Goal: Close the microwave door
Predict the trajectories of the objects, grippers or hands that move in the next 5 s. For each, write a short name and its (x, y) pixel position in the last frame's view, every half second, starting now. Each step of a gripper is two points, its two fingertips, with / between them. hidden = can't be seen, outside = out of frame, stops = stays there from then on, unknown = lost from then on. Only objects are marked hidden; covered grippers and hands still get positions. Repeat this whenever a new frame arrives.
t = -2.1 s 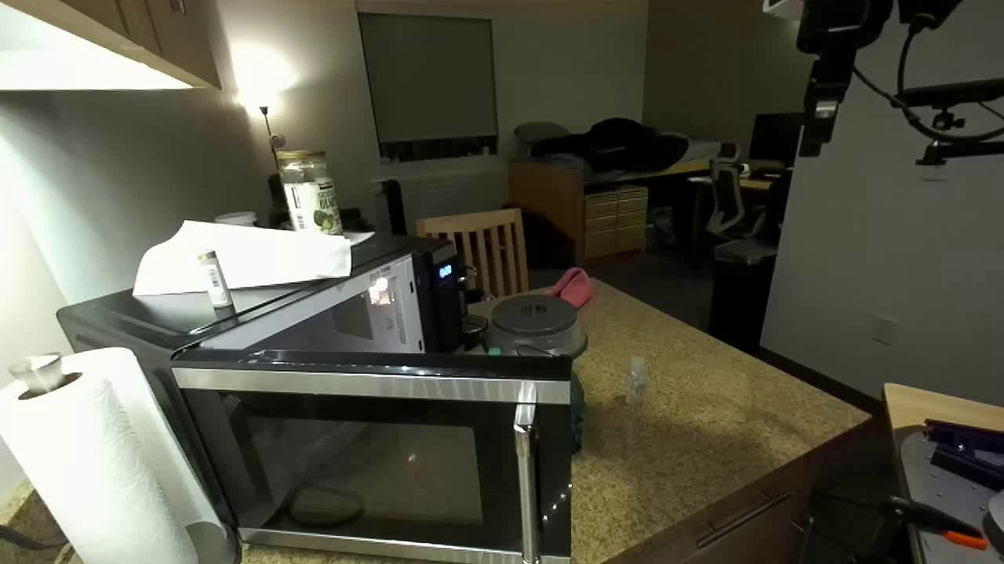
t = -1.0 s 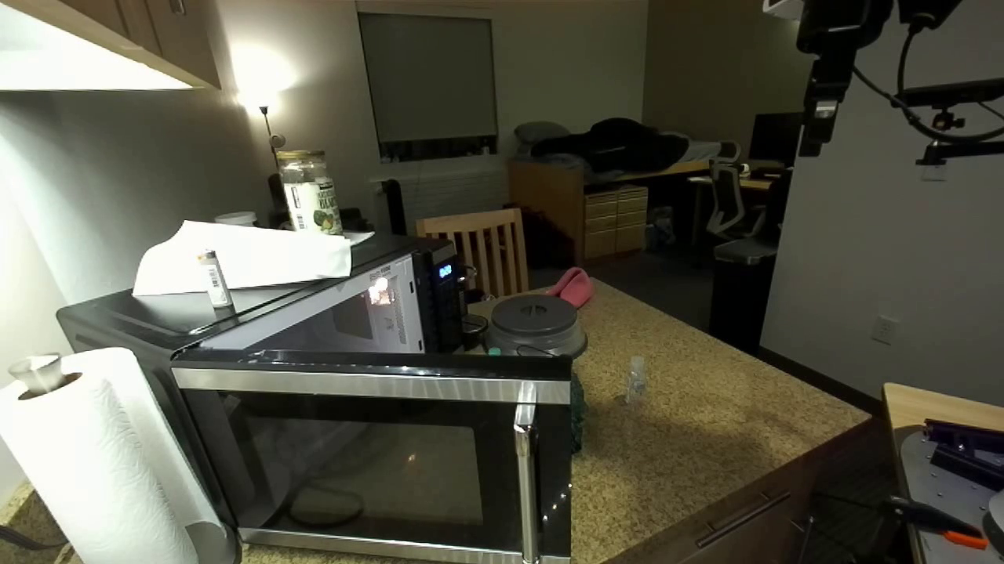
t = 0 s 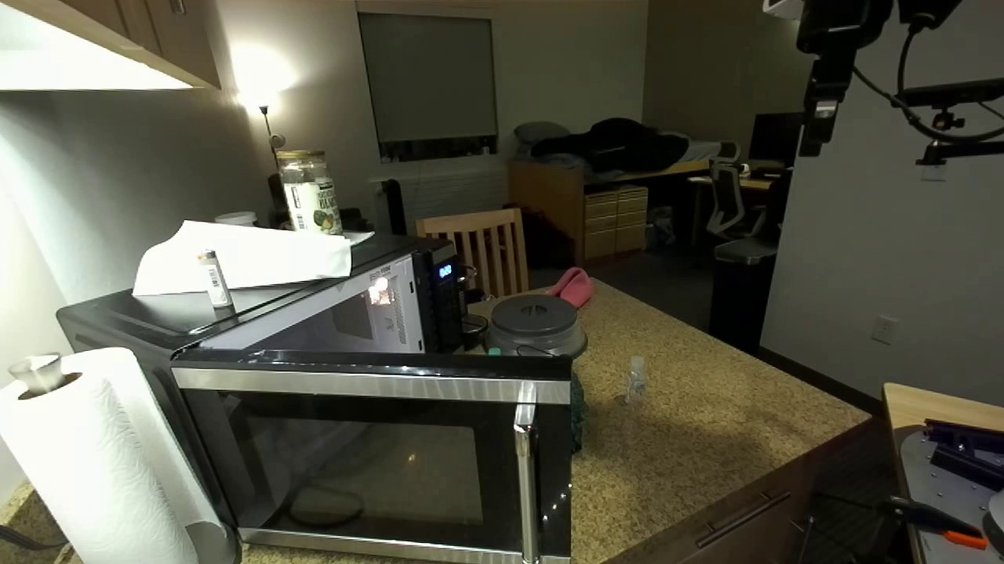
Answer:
black two-finger gripper: (817, 144)/(808, 155) (817, 144)/(808, 155) (816, 144)/(806, 155) (789, 148)/(780, 159) (749, 170)/(733, 176) (736, 169)/(710, 174) (732, 159)/(697, 164) (733, 150)/(691, 156) (735, 140)/(689, 150) (736, 138)/(689, 149) (736, 148)/(685, 159)

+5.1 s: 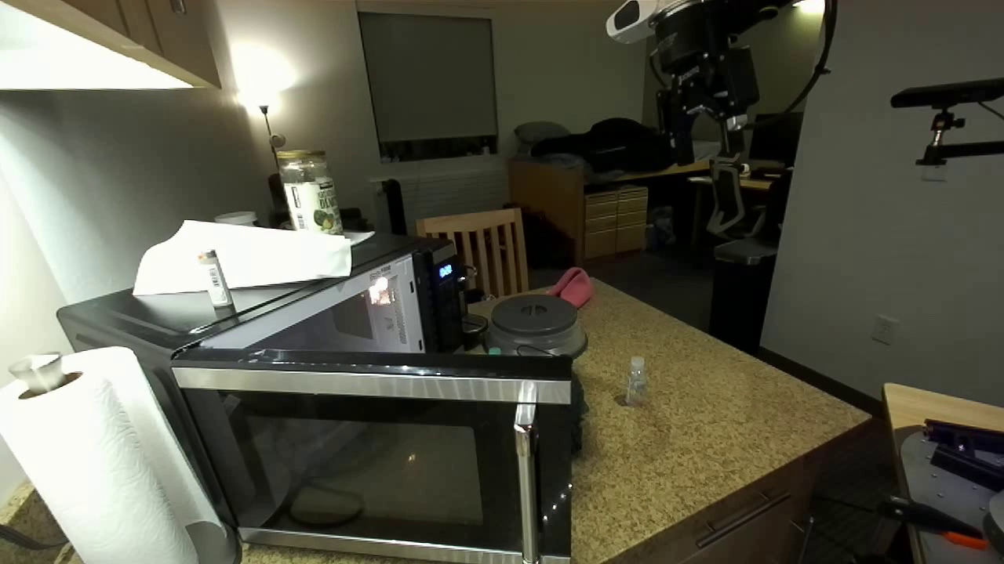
black two-finger gripper: (736, 152)/(684, 163) (731, 189)/(671, 201) (719, 233)/(652, 241) (691, 276)/(632, 273) (661, 304)/(609, 294) (646, 322)/(594, 305) (631, 341)/(579, 315) (610, 388)/(567, 349) (590, 390)/(555, 352) (576, 370)/(546, 338) (565, 348)/(538, 320)

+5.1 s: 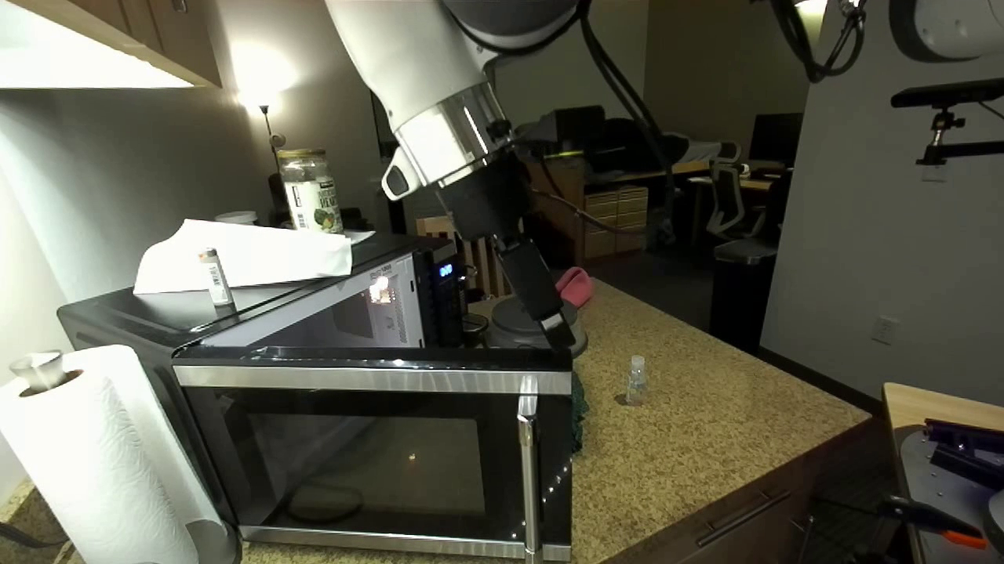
black two-finger gripper: (563, 345)/(537, 318) (574, 306)/(542, 285) (574, 305)/(541, 285) (571, 314)/(540, 292) (568, 323)/(538, 300) (545, 404)/(518, 359) (505, 475)/(493, 404) (495, 536)/(484, 441) (475, 514)/(472, 427) (453, 487)/(459, 410) (438, 464)/(453, 396)

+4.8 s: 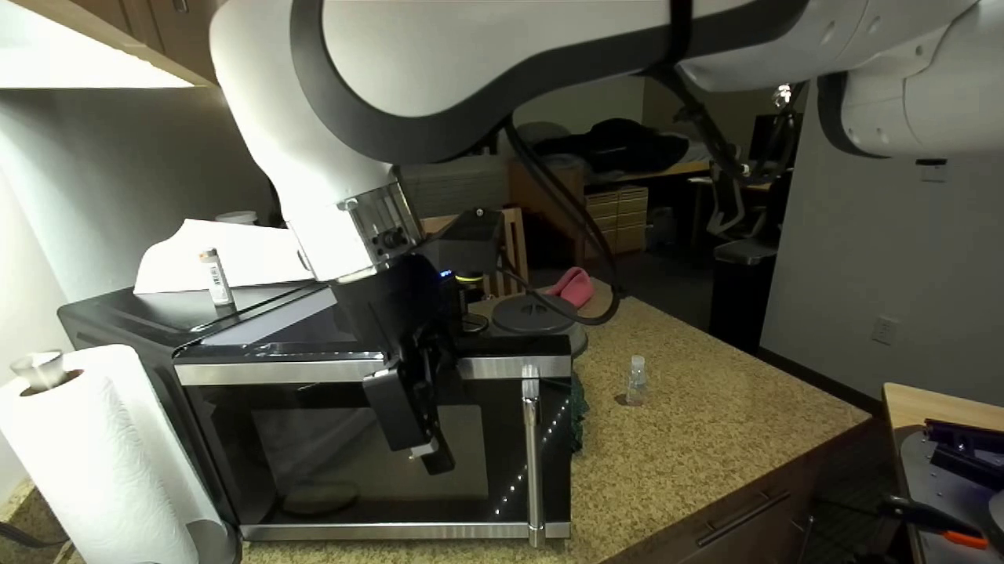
black microwave door with steel handle: (386, 443) (384, 430) (378, 414) (372, 406) (365, 398) stops
black two-finger gripper: (441, 470)/(452, 399) (435, 453)/(455, 390) (442, 412)/(463, 362) (446, 385)/(467, 342) (447, 356)/(477, 321) (439, 348)/(476, 317) (433, 383)/(466, 344) (430, 395)/(462, 353) (428, 392)/(464, 351) (425, 386)/(468, 347) (427, 372)/(477, 337)

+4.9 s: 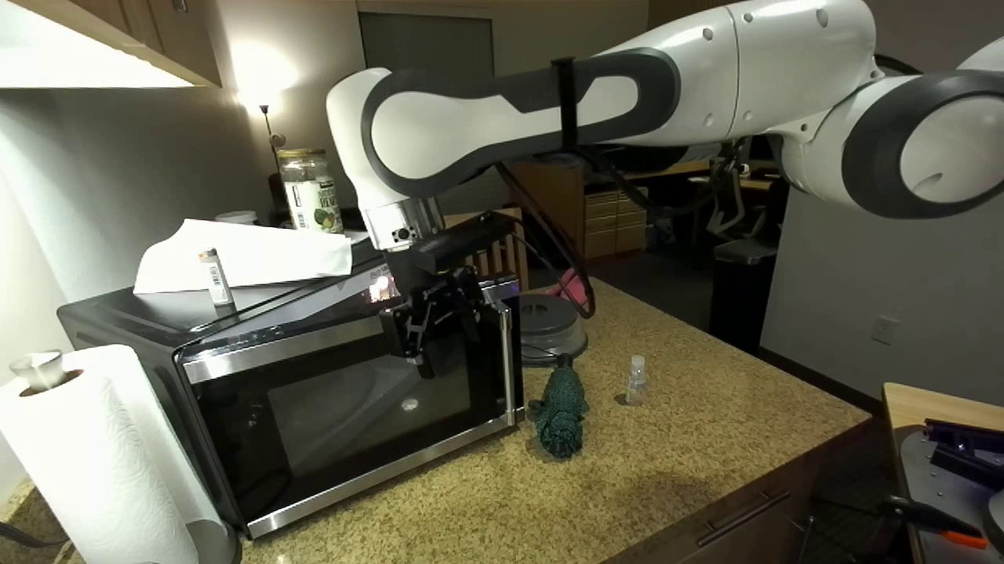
black microwave door with steel handle: (362, 396) (357, 392) (353, 390) (350, 388) (347, 386) (344, 385) (343, 384) stops
black two-finger gripper: (427, 376)/(475, 340) (427, 360)/(483, 330) (427, 358)/(481, 328) (427, 356)/(479, 326) (431, 361)/(478, 330) (436, 366)/(476, 334) (440, 365)/(474, 334) (439, 364)/(472, 332) (432, 359)/(465, 328) stops

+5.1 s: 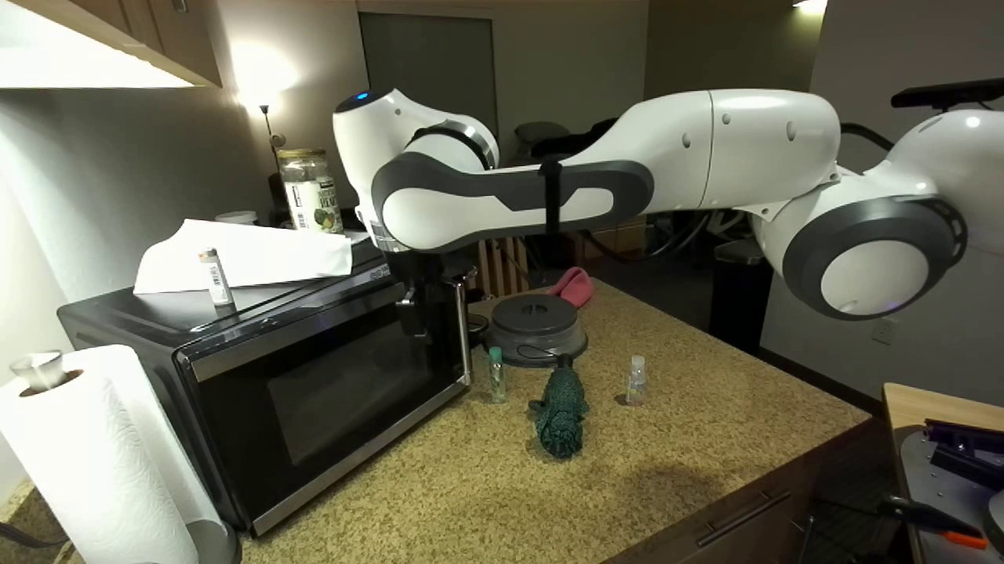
black two-finger gripper: (427, 356)/(460, 326) (427, 356)/(460, 326) (427, 356)/(460, 326) (427, 357)/(460, 327) (420, 356)/(449, 326) (413, 353)/(443, 324) (412, 351)/(441, 322) (410, 349)/(439, 320) (413, 346)/(442, 317) (418, 341)/(449, 312) (424, 347)/(455, 316)

